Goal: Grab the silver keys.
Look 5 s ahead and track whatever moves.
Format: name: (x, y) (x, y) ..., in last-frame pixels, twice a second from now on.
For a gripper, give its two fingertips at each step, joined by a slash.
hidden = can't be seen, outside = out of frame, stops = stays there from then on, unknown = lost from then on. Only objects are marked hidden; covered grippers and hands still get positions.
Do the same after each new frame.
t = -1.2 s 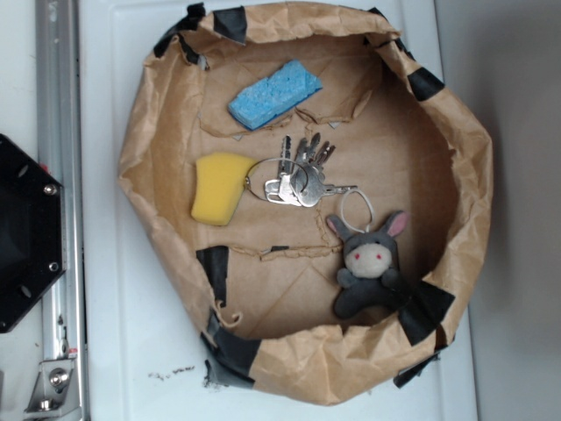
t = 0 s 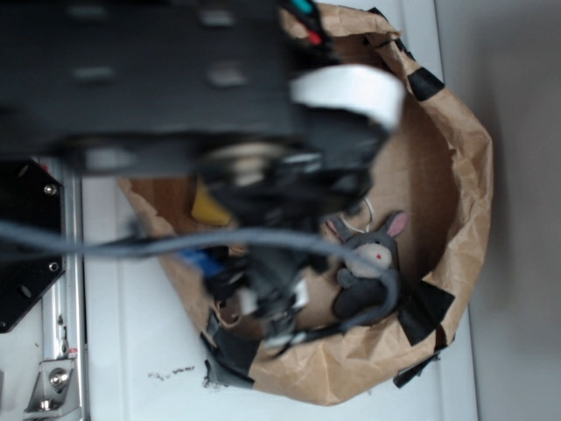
silver keys on a ring: hidden (296, 175) (296, 175) (296, 175) (296, 175) (296, 175) (297, 176) (300, 176) (307, 177) (293, 186) (245, 206)
yellow sponge: (220, 187) (220, 187) (220, 187) (220, 187) (220, 187) (220, 187) (219, 187) (217, 188) (212, 189) stops
blue sponge: hidden (274, 94) (274, 94) (274, 94) hidden hidden hidden (288, 78) (288, 78) (288, 78) hidden
robot's right gripper: (249, 166)/(268, 270) (277, 149)/(298, 227) (278, 147)/(300, 224) (278, 147)/(299, 224) (256, 116)/(268, 193) (260, 121)/(271, 197) (269, 150)/(279, 221) (275, 167)/(283, 206) (281, 176)/(286, 195) (272, 185)/(281, 204) (251, 163)/(267, 185)

